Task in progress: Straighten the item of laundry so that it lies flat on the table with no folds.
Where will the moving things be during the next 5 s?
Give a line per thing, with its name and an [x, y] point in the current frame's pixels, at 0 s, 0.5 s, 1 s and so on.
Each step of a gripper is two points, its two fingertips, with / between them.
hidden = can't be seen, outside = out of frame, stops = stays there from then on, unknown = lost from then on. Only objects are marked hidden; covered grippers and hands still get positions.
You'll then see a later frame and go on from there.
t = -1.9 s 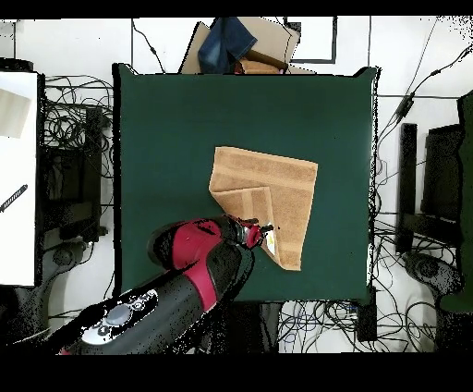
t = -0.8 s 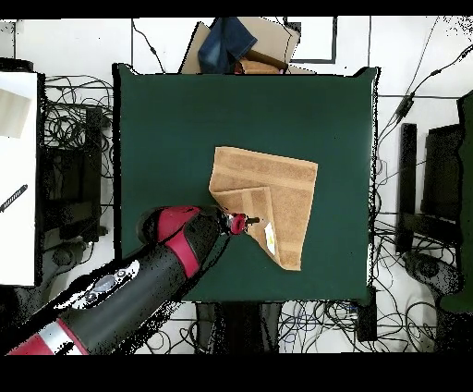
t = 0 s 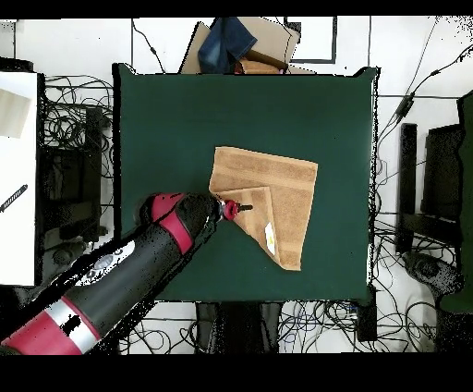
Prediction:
gripper: [238, 204]/[248, 205] [233, 198]/[243, 199] [231, 197]/[241, 198] [236, 194]/[246, 194] [239, 197]/[249, 197] [240, 195]/[250, 195] [239, 194]/[249, 195] [239, 193]/[249, 193] [238, 191]/[248, 192] [238, 191]/[249, 192] [235, 200]/[245, 200]

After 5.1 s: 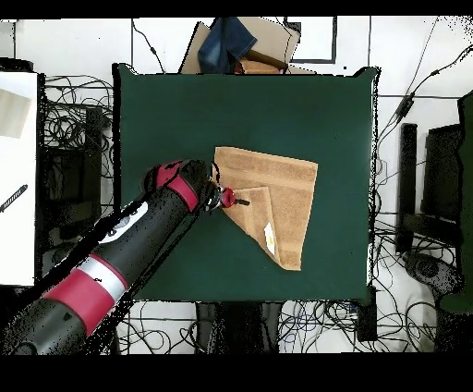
gripper: [235, 203]/[244, 203] [224, 223]/[234, 223] [222, 218]/[231, 218] [219, 209]/[228, 210] [218, 202]/[228, 202] [218, 196]/[228, 195] [223, 185]/[232, 184] [223, 187]/[232, 185] [217, 186]/[227, 184] stops

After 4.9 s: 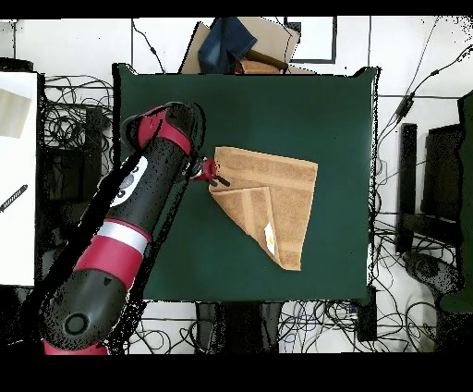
gripper: [216, 184]/[226, 183] [216, 185]/[226, 183] [221, 185]/[231, 184] [225, 183]/[235, 182] [232, 181]/[242, 180] [233, 181]/[243, 180] [233, 181]/[243, 180] [234, 176]/[245, 175] [236, 177]/[247, 176] [240, 178]/[251, 177] [249, 173]/[259, 172]

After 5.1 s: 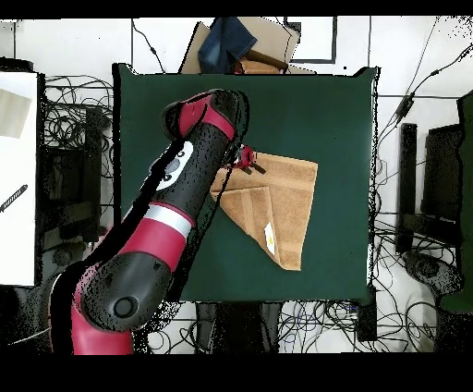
gripper: [250, 171]/[261, 170] [250, 177]/[261, 176] [254, 194]/[265, 194] [255, 196]/[266, 196] [253, 198]/[263, 197] [251, 195]/[261, 194] [251, 191]/[261, 190] [253, 195]/[263, 193] [252, 195]/[262, 193] [253, 191]/[263, 190] [255, 188]/[266, 186]

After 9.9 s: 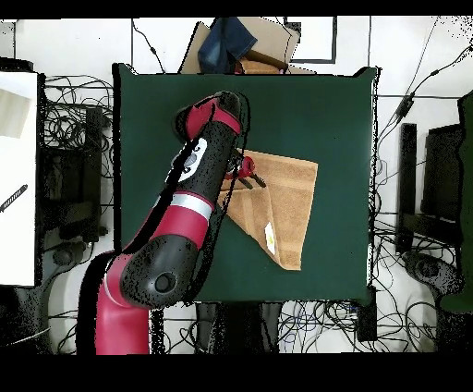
gripper: [250, 187]/[261, 185] [251, 187]/[262, 185] [254, 179]/[264, 177] [254, 174]/[265, 172] [254, 174]/[265, 172] [254, 174]/[264, 172] [254, 175]/[265, 173] [252, 179]/[262, 177] [252, 183]/[262, 181] stops

